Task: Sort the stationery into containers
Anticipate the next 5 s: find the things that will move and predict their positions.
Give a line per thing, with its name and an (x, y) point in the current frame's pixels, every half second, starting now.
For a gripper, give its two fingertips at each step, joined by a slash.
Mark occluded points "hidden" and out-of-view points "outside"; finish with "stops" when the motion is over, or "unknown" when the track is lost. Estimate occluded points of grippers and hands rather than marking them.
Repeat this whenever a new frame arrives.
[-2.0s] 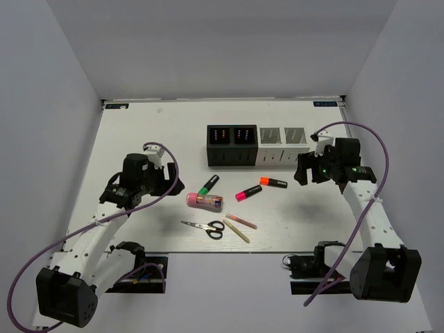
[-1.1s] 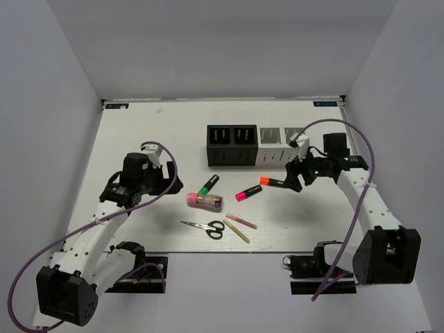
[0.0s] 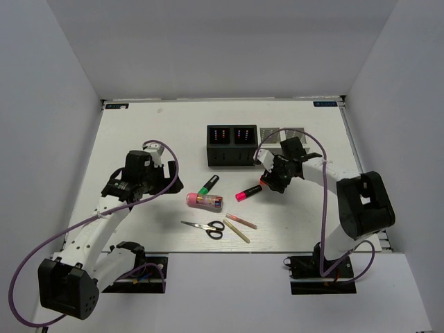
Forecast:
robot's left gripper: (162, 186)/(182, 185) (161, 186)/(182, 185) (161, 186)/(181, 186) (161, 186)/(181, 186) (161, 186)/(181, 186) (161, 186)/(181, 186) (161, 186)/(181, 186) (161, 186)/(181, 185) (161, 186)/(181, 185) (161, 186)/(181, 185) (174, 187)/(174, 187)
robot's right gripper: (271, 188)/(277, 175) (272, 195)/(274, 186) (270, 195)/(273, 185) (270, 187)/(273, 183) (275, 187)/(279, 182) (289, 139)/(293, 134) (303, 110)/(304, 103) (306, 127)/(306, 121) (305, 135)/(304, 130) (303, 137)/(302, 124) (283, 160)/(285, 137)

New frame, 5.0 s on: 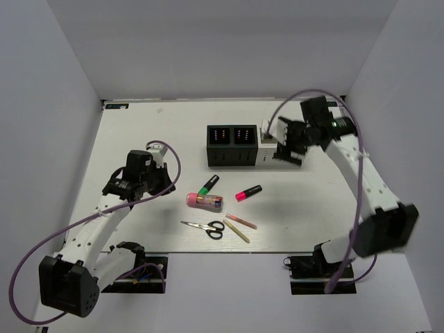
pink-capped black highlighter: (248, 193) (248, 193) (248, 193) (249, 193) (249, 192) (248, 163) hidden hidden hidden (291, 137) (291, 137)
robot's left gripper: (175, 187)/(175, 187) (169, 192)/(188, 192) (168, 193)/(187, 192) (167, 192)/(186, 192) (167, 192)/(186, 192) (166, 192)/(185, 191) (166, 192)/(185, 191) (166, 192)/(185, 191) (166, 192)/(186, 192) (172, 193)/(181, 192) (184, 191)/(199, 194)
robot's right gripper: (283, 160)/(285, 138) (253, 199)/(249, 184) (247, 205)/(242, 191) (247, 201)/(242, 189) (245, 196)/(243, 191) (242, 170)/(244, 164) (283, 125)/(289, 122) (289, 120)/(295, 118) (290, 122)/(297, 121) (293, 123)/(293, 123) (271, 159)/(277, 152)

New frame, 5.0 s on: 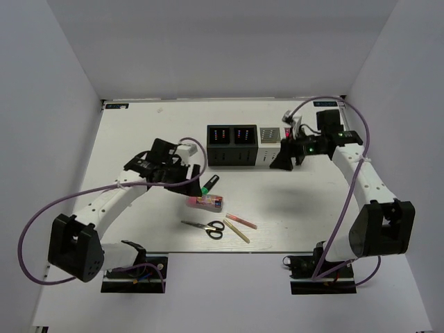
green-capped black highlighter: (209, 185) (209, 185) (209, 185) (209, 185) (209, 185) (208, 185) (206, 184) (224, 149) (274, 122) (291, 115) (298, 117)
robot's left gripper: (185, 190)/(201, 195) (192, 181)/(198, 184) (189, 174)/(204, 180) (202, 173)/(215, 178) (206, 174)/(218, 179) (210, 179)/(216, 181) (206, 176)/(211, 179) (226, 140)/(232, 142) (278, 116)/(282, 118) (292, 105)/(295, 106) (300, 111)/(304, 111)
robot's right gripper: (270, 166)/(277, 156) (272, 187)/(274, 183) (266, 189)/(269, 177) (268, 193)/(271, 180) (268, 193)/(272, 179) (269, 193)/(273, 179) (269, 193)/(274, 177) (285, 171)/(296, 163) (307, 162)/(315, 160) stops

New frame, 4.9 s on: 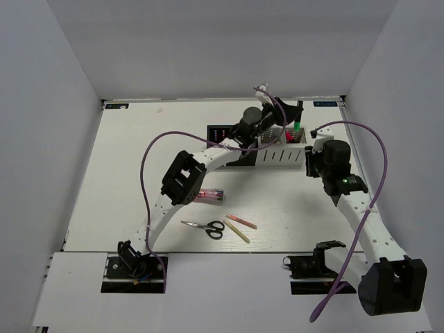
green-capped black highlighter: (298, 116) (299, 121) (297, 124) (296, 127) hidden hidden hidden hidden hidden hidden hidden
robot's left gripper: (299, 108)/(302, 108) (299, 113)/(304, 113) (297, 115)/(302, 116) (296, 119)/(301, 119) (293, 118)/(304, 119) (274, 129)/(274, 129) (193, 169)/(207, 176) (217, 179)/(222, 193) (215, 193)/(216, 210) (215, 193)/(216, 210) (221, 190)/(222, 203)
robot's right gripper: (307, 163)/(315, 161) (310, 161)/(318, 160) (310, 161)/(319, 160) (311, 161)/(319, 159) (311, 162)/(319, 161) (293, 172)/(310, 164) (274, 199)/(280, 184) (273, 202)/(277, 186) (273, 203)/(278, 187) stops

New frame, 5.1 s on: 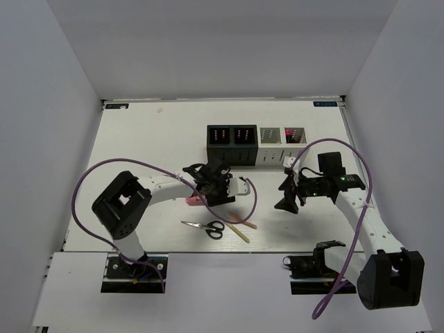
clear tube with pink cap: (203, 198) (202, 163) (208, 133) (221, 122) (221, 124) (219, 131) (216, 136) stops
robot's left gripper: (219, 190)/(220, 202) (214, 150)/(221, 161) (213, 108)/(224, 113) (220, 102)/(230, 105) (220, 107)/(229, 109) (217, 113)/(228, 116) (215, 105)/(226, 108) (211, 184)/(218, 189) (212, 214)/(215, 220) (215, 213)/(218, 220) (216, 213)/(219, 219)
robot's right gripper: (274, 205)/(278, 189) (274, 205)/(278, 189) (276, 198)/(276, 198) (276, 199)/(276, 199) (275, 203)/(276, 197) (274, 207)/(278, 192) (274, 206)/(280, 187) (266, 195)/(267, 193) (268, 195)/(270, 191) stops

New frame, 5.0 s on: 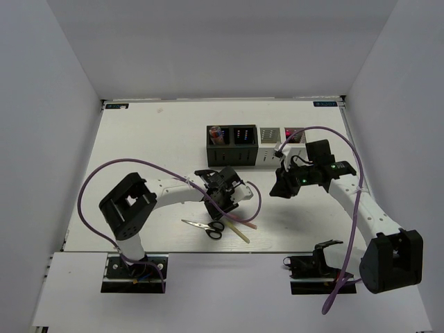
black-handled scissors: (205, 228) (205, 228) (205, 228) (205, 228) (206, 226) (213, 213) (231, 174) (249, 127) (252, 119) (250, 135) (250, 135)
robot's left gripper: (216, 213)/(219, 219) (216, 210)/(219, 216) (214, 215)/(217, 221) (213, 218)/(216, 224) (215, 219)/(216, 220) (216, 212)/(216, 213) (238, 166)/(239, 166) (252, 109)/(252, 109) (247, 106)/(248, 106) (237, 112)/(246, 112) (238, 137)/(242, 139)

